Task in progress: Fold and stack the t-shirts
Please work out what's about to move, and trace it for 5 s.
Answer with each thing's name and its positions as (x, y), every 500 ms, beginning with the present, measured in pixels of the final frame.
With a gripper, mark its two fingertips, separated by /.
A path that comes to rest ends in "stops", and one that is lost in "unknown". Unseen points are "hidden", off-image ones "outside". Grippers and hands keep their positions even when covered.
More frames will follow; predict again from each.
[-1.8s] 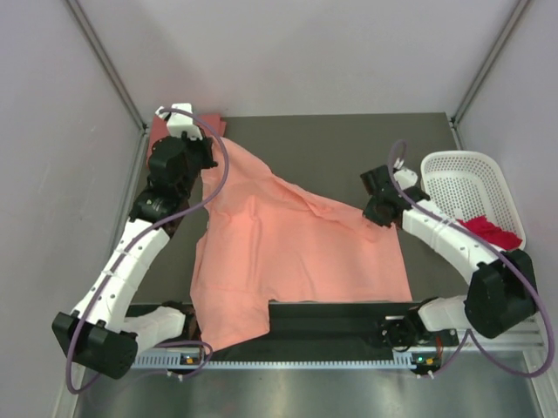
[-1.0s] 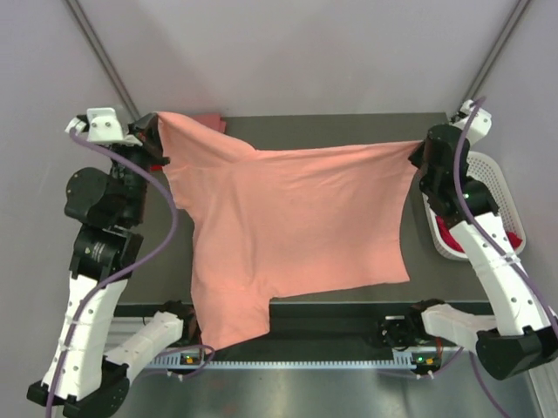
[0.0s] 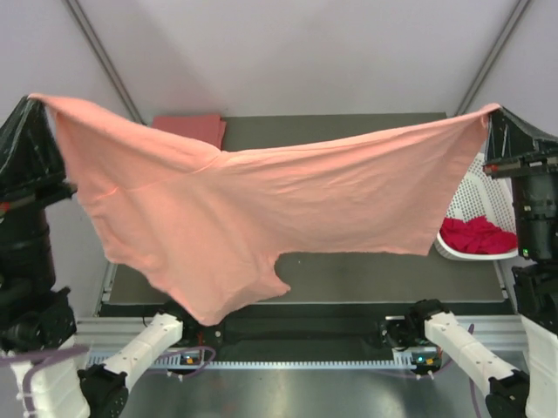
salmon pink t-shirt: (248, 199) (285, 164) (275, 90) (238, 164) (233, 224) (264, 227) (294, 230) (305, 229) stops
robot's left gripper: (36, 89)/(36, 89) (172, 10)/(172, 10) outside outside (91, 80)/(91, 80) (219, 170)/(219, 170) (210, 142)/(210, 142) (215, 123)/(215, 123) (225, 107)/(225, 107) (232, 118)/(232, 118) (234, 121)/(234, 121)
robot's right gripper: (495, 101)/(496, 101) (411, 26)/(411, 26) (429, 13)/(430, 13) (518, 67)/(518, 67) (421, 117)/(421, 117) (368, 173)/(368, 173) (375, 140)/(375, 140) (393, 140)/(394, 140) (401, 137)/(401, 137) (395, 134)/(395, 134) (388, 142)/(388, 142)

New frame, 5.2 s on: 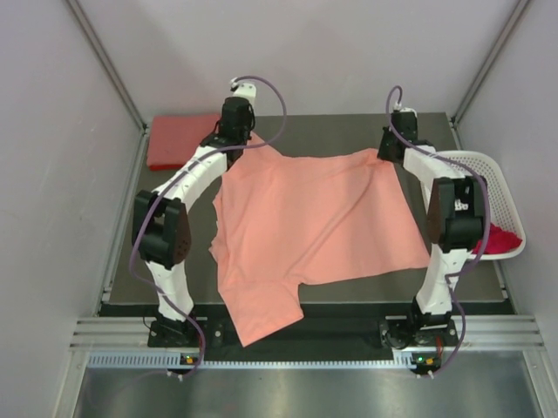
salmon pink t-shirt: (309, 228) (308, 231) (308, 232) (308, 233) (308, 233) (308, 233) (306, 224) (279, 189) (253, 174) (244, 191) (236, 208)
robot's left gripper: (237, 124)/(237, 124) (243, 152)/(243, 152) (253, 167)/(253, 167) (251, 168)/(251, 168) (252, 170)/(252, 170) (249, 169)/(249, 169) (222, 143)/(222, 143) (149, 104)/(149, 104) (93, 30)/(93, 30) outside outside
robot's right gripper: (382, 154)/(382, 154) (361, 191)/(362, 191) (351, 197)/(371, 205) (361, 195)/(363, 208) (362, 194)/(361, 203) (364, 195)/(364, 195) (368, 154)/(368, 154) (404, 106)/(404, 106) (455, 30)/(455, 30) (496, 68)/(496, 68) (502, 88)/(502, 88)

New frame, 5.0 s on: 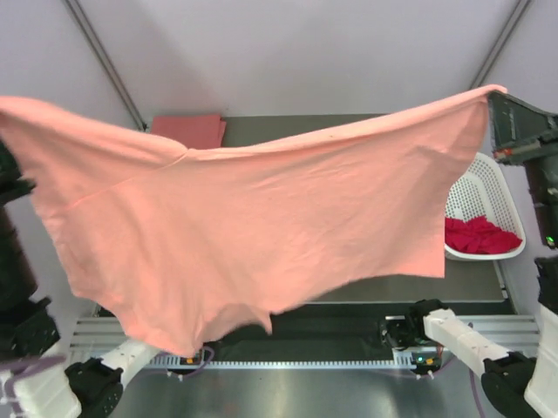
salmon pink t-shirt: (235, 209) (259, 211) (283, 213) (299, 215) (300, 218) (302, 222) (303, 229) (303, 234) stops
robot's left gripper: outside (218, 130)/(218, 130) (213, 136)/(213, 136) (209, 127)/(209, 127) (225, 138)/(225, 138) (218, 163)/(218, 163) (214, 186)/(214, 186) (218, 203)/(218, 203) (221, 214)/(221, 214) (220, 221)/(220, 221) (209, 204)/(230, 203)
robot's right gripper: (492, 87)/(492, 87) (376, 138)/(376, 139) (370, 131)/(370, 131) (377, 125)/(377, 125) (372, 132)/(372, 132) (379, 141)/(379, 141) (391, 145)/(391, 145) (390, 151)/(391, 151) (389, 167)/(390, 167) (390, 173)/(391, 173) (388, 163)/(401, 167)

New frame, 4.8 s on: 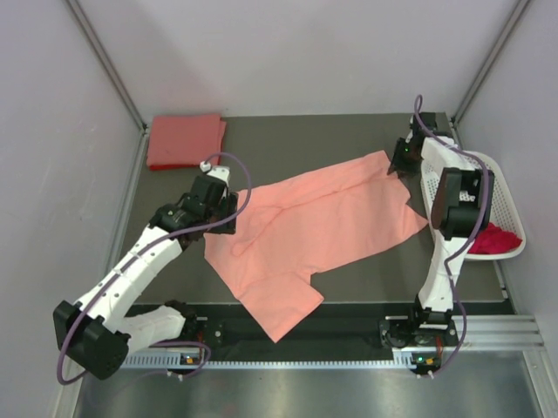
salmon pink t-shirt: (303, 236) (303, 236) (303, 236) (303, 236) (303, 236) (303, 236) (303, 236) (302, 233) (299, 227) (295, 220) (295, 219)
robot's left gripper: (212, 221)/(233, 224) (201, 199)/(217, 194) (203, 201)/(211, 194) (205, 202)/(212, 195) (206, 203)/(212, 197) (207, 201)/(207, 201) (206, 198)/(206, 198) (202, 200)/(202, 200) (194, 186)/(194, 186) (182, 192)/(194, 182) (233, 194)/(245, 188)
robot's right gripper: (390, 174)/(399, 177) (378, 133)/(391, 138) (374, 141)/(386, 145) (374, 142)/(386, 147) (377, 141)/(388, 146) (381, 145)/(389, 148) (381, 153)/(385, 154) (385, 149)/(385, 149) (374, 142)/(374, 142) (375, 126)/(389, 133) (340, 163)/(356, 166)

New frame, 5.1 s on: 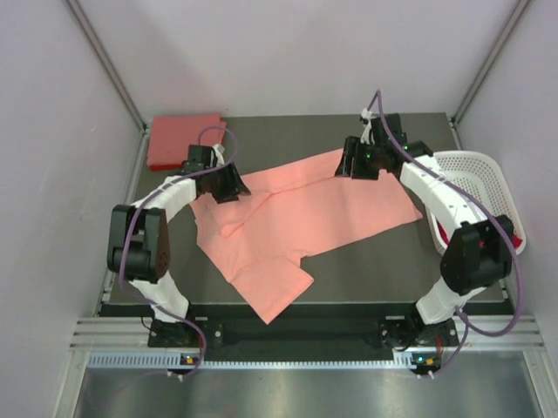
robot's left gripper: (238, 198)/(249, 192) (241, 199)/(251, 196) (245, 194)/(255, 191) (261, 203)/(270, 201) (256, 202)/(266, 201) (280, 289)/(290, 296) (260, 310)/(272, 316) (259, 312)/(270, 317) (264, 317)/(270, 320) (277, 292)/(277, 292) (268, 267)/(268, 267)
robot's right gripper: (338, 173)/(353, 175) (346, 189)/(357, 191) (349, 188)/(360, 190) (348, 191)/(358, 193) (356, 200)/(365, 202) (356, 223)/(366, 224) (359, 232)/(369, 232) (360, 235)/(370, 236) (359, 235)/(368, 236) (376, 226)/(385, 228) (414, 208)/(421, 212)

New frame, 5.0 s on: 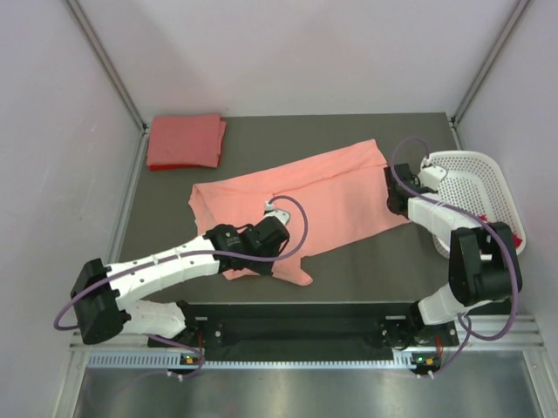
salmon pink t-shirt: (296, 212) (296, 210) (297, 206) (297, 206) (298, 206) (298, 204) (298, 200) (298, 196) stops
robot's left gripper: (268, 266)/(268, 266) (265, 256)/(265, 256) (265, 250)/(265, 250) (265, 250)/(265, 250) (264, 249)/(264, 249) (261, 243)/(261, 243) (252, 209)/(252, 209) (235, 209)/(235, 209) (228, 209)/(228, 209) (225, 203)/(225, 203) (227, 194)/(227, 194)
robot's right gripper: (416, 208)/(422, 211) (415, 219)/(422, 226) (414, 220)/(421, 228) (416, 217)/(422, 225) (413, 219)/(420, 227) (415, 217)/(415, 217) (408, 196)/(408, 196) (402, 184)/(402, 184) (392, 173)/(392, 173) (385, 163)/(385, 163) (382, 167)/(382, 167)

